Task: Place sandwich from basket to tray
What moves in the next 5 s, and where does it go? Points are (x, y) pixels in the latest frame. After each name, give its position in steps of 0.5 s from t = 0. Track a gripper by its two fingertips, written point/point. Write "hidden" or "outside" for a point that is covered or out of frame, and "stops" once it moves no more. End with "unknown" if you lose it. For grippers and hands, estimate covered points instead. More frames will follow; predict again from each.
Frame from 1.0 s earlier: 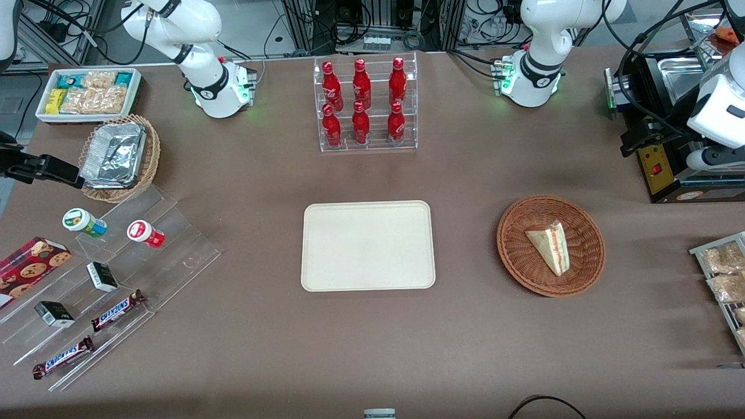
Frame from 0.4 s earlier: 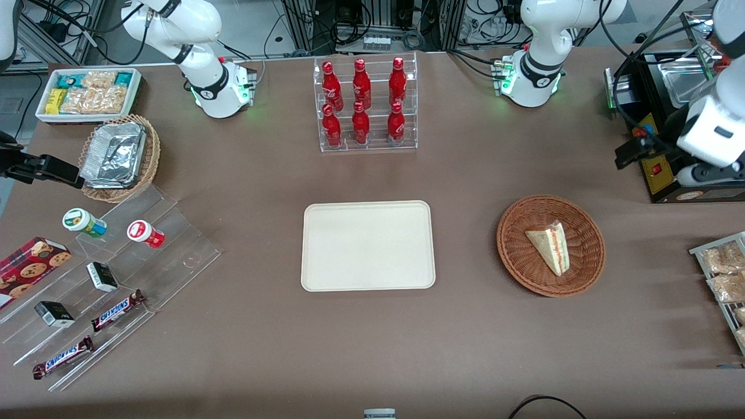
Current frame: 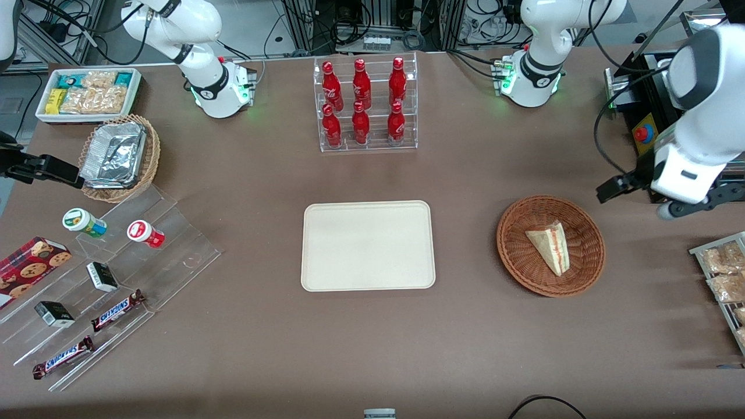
triangular sandwich: (551, 247) (551, 247) (551, 247) (551, 247) (551, 247) (551, 247) (555, 247) (504, 242) (449, 236) (405, 232) (396, 235)
gripper: (601, 199)/(640, 186) (568, 220)/(600, 203) (556, 228)/(586, 213) (547, 242)/(575, 227) (542, 247)/(568, 231) (547, 242)/(556, 235) (553, 240)/(558, 237) (533, 236)/(538, 234) (450, 218)/(456, 216) (403, 217)/(408, 217) (396, 224)/(401, 224)

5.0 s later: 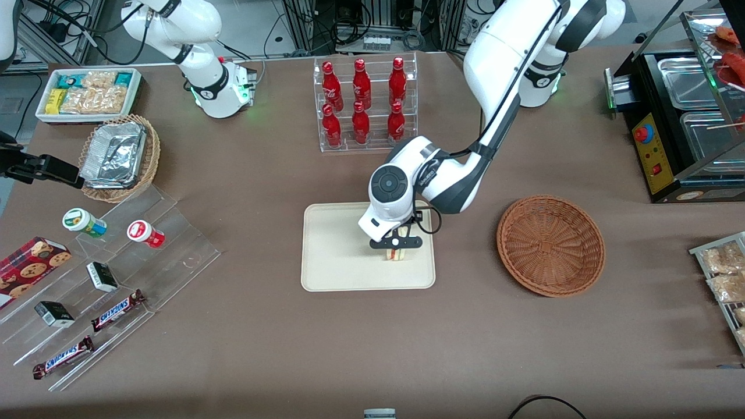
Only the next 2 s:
gripper: (396, 224)/(401, 224) (397, 226)/(402, 226) (386, 228)/(409, 227) (385, 230)/(418, 227) (441, 234)/(479, 226)

